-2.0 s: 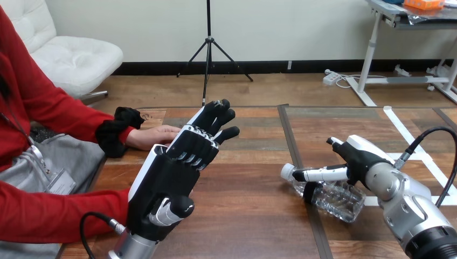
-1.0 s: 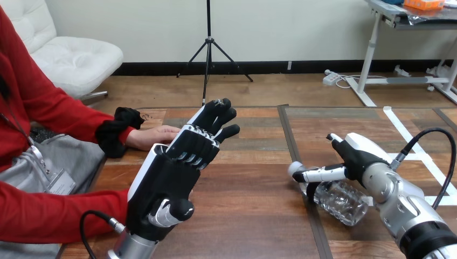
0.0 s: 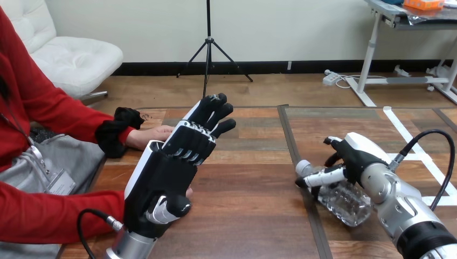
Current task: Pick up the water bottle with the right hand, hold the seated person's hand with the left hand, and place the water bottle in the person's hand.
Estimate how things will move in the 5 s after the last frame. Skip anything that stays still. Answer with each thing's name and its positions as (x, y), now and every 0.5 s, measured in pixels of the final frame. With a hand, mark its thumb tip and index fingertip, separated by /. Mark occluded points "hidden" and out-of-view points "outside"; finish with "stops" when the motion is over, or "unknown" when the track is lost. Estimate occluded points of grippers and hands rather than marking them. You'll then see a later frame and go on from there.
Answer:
clear plastic water bottle: (338, 195) (341, 195) (340, 195) (339, 197) (338, 198) (338, 199) (339, 199) (340, 200) (342, 204) (347, 213) (353, 221)
left robot hand: (184, 206)/(221, 97) (185, 205)/(220, 97) (186, 206)/(220, 97) (186, 206)/(220, 97) (186, 206)/(221, 97) (185, 206)/(223, 98) (186, 208)/(224, 98) (186, 208)/(224, 99) (185, 207)/(223, 99) (188, 207)/(225, 98) (194, 205)/(229, 96)
right robot hand: (297, 182)/(325, 141) (301, 191)/(320, 150) (303, 195)/(316, 160) (300, 196)/(312, 164) (296, 194)/(310, 162) (291, 186)/(312, 150) (288, 179)/(318, 139) (288, 176)/(323, 136) (289, 178)/(327, 139) (294, 187)/(333, 147) (301, 196)/(340, 154)

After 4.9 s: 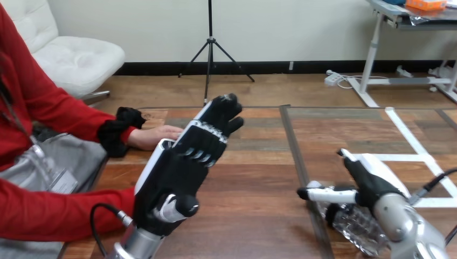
left robot hand: (193, 206)/(228, 97) (196, 202)/(233, 92) (201, 198)/(236, 88) (201, 198)/(236, 88) (202, 197)/(237, 89) (202, 196)/(237, 88) (206, 195)/(240, 87) (207, 195)/(242, 87) stops
right robot hand: (299, 193)/(338, 152) (306, 205)/(348, 164) (315, 210)/(357, 170) (320, 208)/(361, 173) (322, 208)/(363, 174) (325, 209)/(367, 176) (330, 215)/(369, 179) (336, 224)/(366, 185) (339, 232)/(361, 193) (339, 237)/(357, 200) (340, 238)/(357, 202)

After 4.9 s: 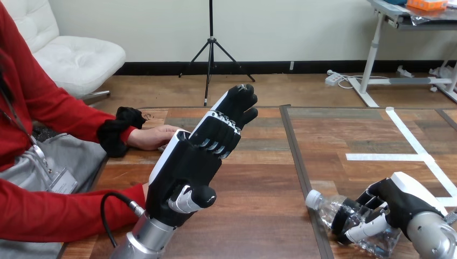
clear plastic water bottle: (356, 224) (356, 220) (355, 216) (350, 197) (344, 173) (339, 155) (336, 151) (329, 147) (324, 146) (320, 145) (315, 150)
left robot hand: (211, 196)/(246, 87) (209, 196)/(245, 87) (207, 196)/(245, 87) (204, 198)/(243, 89) (201, 201)/(242, 91) (195, 201)/(236, 92) (186, 198)/(227, 94) (176, 198)/(217, 96) (174, 194)/(210, 97) (175, 189)/(204, 98) (182, 188)/(197, 98)
right robot hand: (340, 240)/(356, 202) (339, 233)/(357, 199) (337, 227)/(358, 195) (331, 207)/(356, 177) (324, 184)/(353, 154) (318, 166)/(350, 138) (313, 162)/(347, 135) (306, 157)/(342, 134) (303, 155)/(338, 134) (300, 154)/(335, 135) (296, 158)/(330, 141)

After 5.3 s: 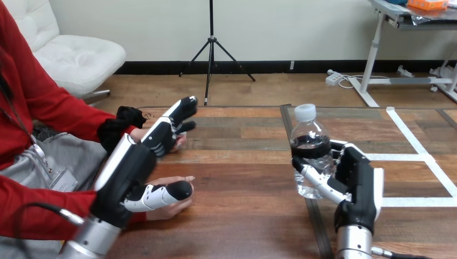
clear plastic water bottle: (312, 153) (302, 159) (293, 164) (296, 161) (298, 158) (300, 155) (302, 152) (307, 148) (311, 140) (316, 131) (320, 128)
left robot hand: (187, 190)/(193, 99) (187, 195)/(182, 99) (175, 202)/(171, 113) (156, 209)/(155, 130) (145, 219)/(148, 141) (134, 229)/(142, 153) (123, 237)/(135, 162) (114, 237)/(127, 163) (111, 233)/(124, 160) (105, 226)/(117, 155) (104, 221)/(117, 155)
right robot hand: (294, 162)/(326, 145) (284, 167)/(316, 151) (275, 172)/(306, 156) (278, 169)/(310, 153) (280, 167)/(313, 150) (281, 165)/(315, 147) (284, 162)/(318, 144) (288, 157)/(323, 139) (291, 150)/(328, 131) (295, 142)/(334, 122) (298, 139)/(338, 118)
human hand, with ring on the right: (193, 178)/(191, 190) (193, 178)/(191, 191) (191, 179)/(189, 192) (188, 179)/(186, 193) (189, 181)/(186, 194) (189, 182)/(186, 195) (191, 184)/(186, 196) (193, 188)/(188, 199) (193, 189)/(188, 200) (196, 192)/(190, 202) (197, 193)/(191, 203)

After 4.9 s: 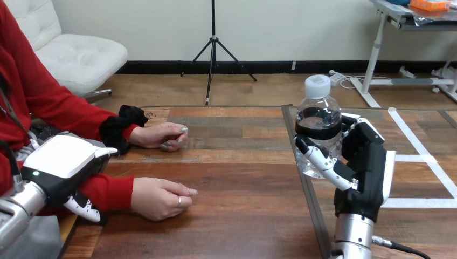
clear plastic water bottle: (318, 128) (324, 127) (328, 126) (326, 125) (323, 126) (316, 131) (308, 137) (297, 142) (287, 149) (281, 151) (275, 154)
left robot hand: (104, 222)/(117, 152) (105, 217)/(116, 164) (106, 213)/(114, 173) (107, 212)/(112, 174) (109, 212)/(111, 175) (112, 211)/(113, 174) (116, 210)/(116, 172) (124, 209)/(123, 170) (131, 207)/(131, 168) (137, 205)/(136, 165) (143, 203)/(142, 163)
right robot hand: (297, 140)/(337, 118) (303, 139)/(343, 116) (307, 139)/(348, 115) (304, 138)/(346, 114) (301, 139)/(343, 115) (294, 145)/(334, 120) (288, 150)/(326, 125) (278, 157)/(314, 129) (268, 163)/(302, 135) (264, 165)/(296, 137) (258, 168)/(289, 140)
human hand, with ring on the right: (197, 192)/(191, 202) (197, 194)/(191, 204) (198, 195)/(191, 205) (197, 196)/(190, 206) (196, 197)/(189, 207) (197, 196)/(190, 205) (197, 194)/(191, 204) (199, 190)/(193, 200) (200, 187)/(194, 198) (204, 184)/(200, 195) (209, 178)/(210, 189)

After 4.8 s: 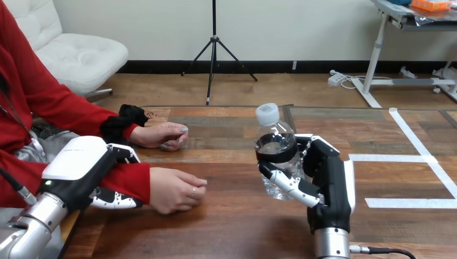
clear plastic water bottle: (278, 152) (271, 156) (266, 158) (262, 161) (259, 163) (254, 167) (248, 170) (243, 172) (242, 171) (243, 169) (244, 168)
left robot hand: (140, 204)/(139, 163) (148, 202)/(146, 162) (155, 197)/(155, 156) (163, 192)/(165, 150) (171, 185)/(174, 142) (183, 175)/(186, 132) (190, 175)/(193, 129) (196, 178)/(198, 129) (198, 177)/(199, 128) (199, 174)/(200, 124) (201, 174)/(201, 124)
right robot hand: (261, 167)/(292, 139) (253, 170)/(283, 142) (249, 172)/(279, 143) (245, 174)/(274, 145) (242, 176)/(272, 148) (239, 181)/(266, 150) (231, 185)/(258, 153) (223, 188)/(251, 155) (222, 188)/(250, 154) (222, 185)/(251, 151) (223, 185)/(252, 150)
human hand, with ring on the right: (206, 182)/(204, 193) (213, 171)/(221, 183) (218, 159)/(229, 178) (224, 146)/(238, 172) (228, 133)/(244, 162) (232, 119)/(253, 140) (231, 117)/(247, 133) (229, 119)/(236, 131) (230, 130)/(235, 129) (231, 133)/(235, 126) (232, 133)/(235, 125)

